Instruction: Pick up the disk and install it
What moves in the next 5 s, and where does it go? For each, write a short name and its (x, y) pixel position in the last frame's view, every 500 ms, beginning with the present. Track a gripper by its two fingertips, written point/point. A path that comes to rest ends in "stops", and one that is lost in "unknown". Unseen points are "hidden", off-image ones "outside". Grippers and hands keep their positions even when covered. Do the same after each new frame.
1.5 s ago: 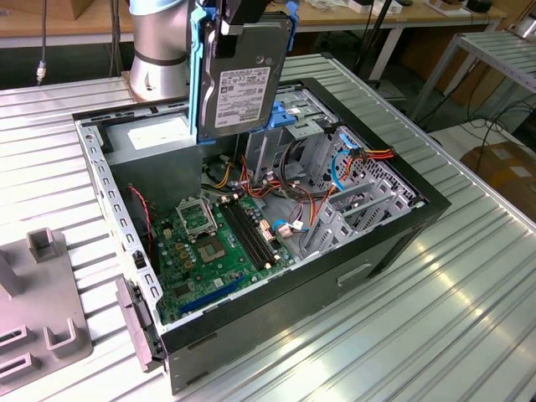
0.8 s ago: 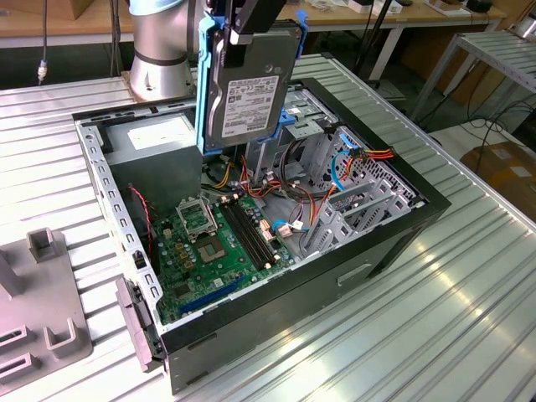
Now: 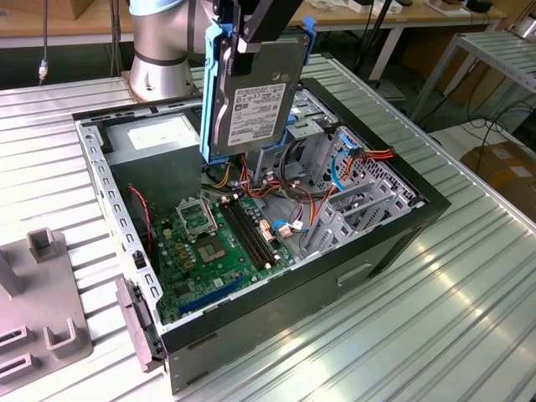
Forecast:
hard disk in blue caddy: (255, 92) (260, 97) (265, 103) (270, 108) (276, 115) (282, 121) (290, 125) (300, 125) (311, 125) (323, 125) (335, 125)
gripper: (230, 59)/(242, 74) (234, 64)/(247, 79) (240, 70)/(253, 86) (244, 76)/(258, 91) (251, 83)/(265, 99) (256, 89)/(272, 106) (263, 93)/(279, 110) (276, 93)/(291, 110) (284, 93)/(300, 109) (311, 94)/(327, 110) (330, 94)/(346, 109)

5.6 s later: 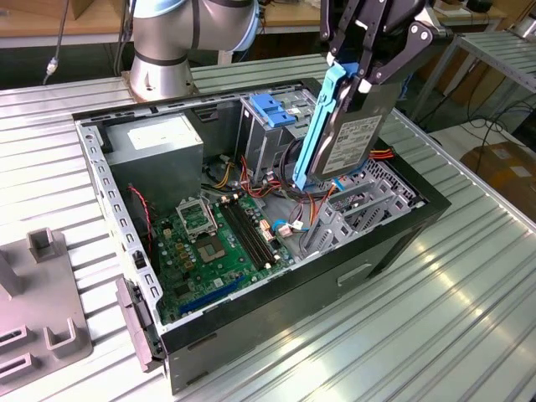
hard disk in blue caddy: (349, 125) (353, 124) (357, 124) (360, 123) (366, 127) (373, 132) (378, 137) (379, 137) (379, 138) (381, 138) (383, 142)
gripper: (337, 93)/(353, 107) (342, 92)/(359, 106) (346, 91)/(362, 105) (348, 91)/(364, 105) (353, 94)/(369, 108) (362, 103)/(378, 117) (365, 106)/(382, 121) (366, 106)/(382, 121) (366, 106)/(382, 121) (368, 107)/(384, 121) (371, 111)/(387, 125)

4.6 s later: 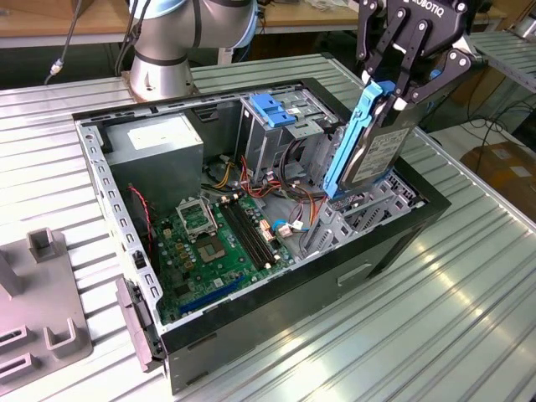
hard disk in blue caddy: (381, 138) (383, 143) (385, 146) (385, 147) (385, 149) (384, 152) (383, 154) (382, 156) (380, 160) (378, 163) (377, 164)
gripper: (369, 107)/(386, 121) (371, 112)/(387, 126) (375, 116)/(391, 130) (374, 117)/(390, 131) (375, 119)/(391, 133) (374, 122)/(389, 135) (373, 124)/(388, 137) (372, 127)/(387, 141) (371, 131)/(386, 145) (369, 135)/(384, 149) (368, 137)/(383, 150)

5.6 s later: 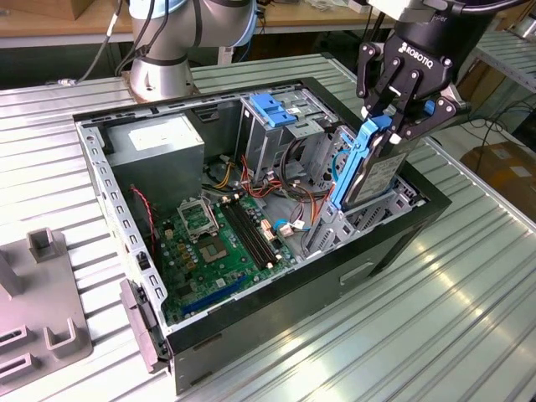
hard disk in blue caddy: (377, 164) (377, 164) (378, 163) (378, 164) (377, 167) (375, 171) (372, 176) (369, 181) (365, 187) (361, 194) (357, 202)
gripper: (368, 137)/(383, 151) (367, 137)/(382, 151) (365, 136)/(380, 150) (365, 137)/(380, 151) (364, 140)/(379, 154) (362, 144)/(376, 158) (359, 149)/(373, 162) (357, 154)/(370, 168) (353, 161)/(366, 175) (350, 166)/(363, 179) (350, 166)/(363, 180)

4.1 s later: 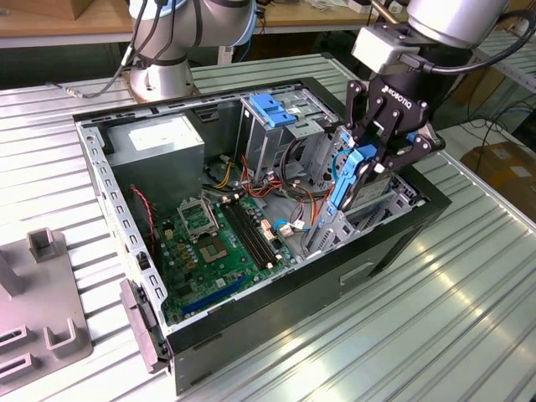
hard disk in blue caddy: (364, 188) (360, 196) (356, 203) (352, 210) (348, 218) stops
gripper: (352, 163)/(365, 176) (350, 166)/(363, 180) (350, 166)/(363, 180) (350, 166)/(363, 180) (349, 164)/(365, 182) (349, 165)/(365, 181) (356, 173)/(358, 174) (357, 174)/(357, 174) (359, 174)/(360, 174) stops

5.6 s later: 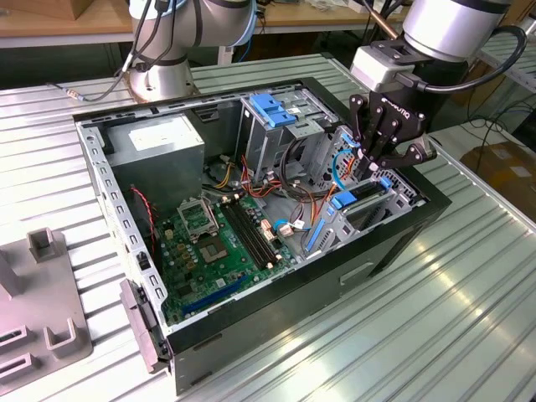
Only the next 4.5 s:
gripper: (363, 174)/(363, 174) (367, 172)/(368, 172) (374, 170)/(374, 170) (379, 168)/(379, 168) (384, 166)/(384, 167) stops

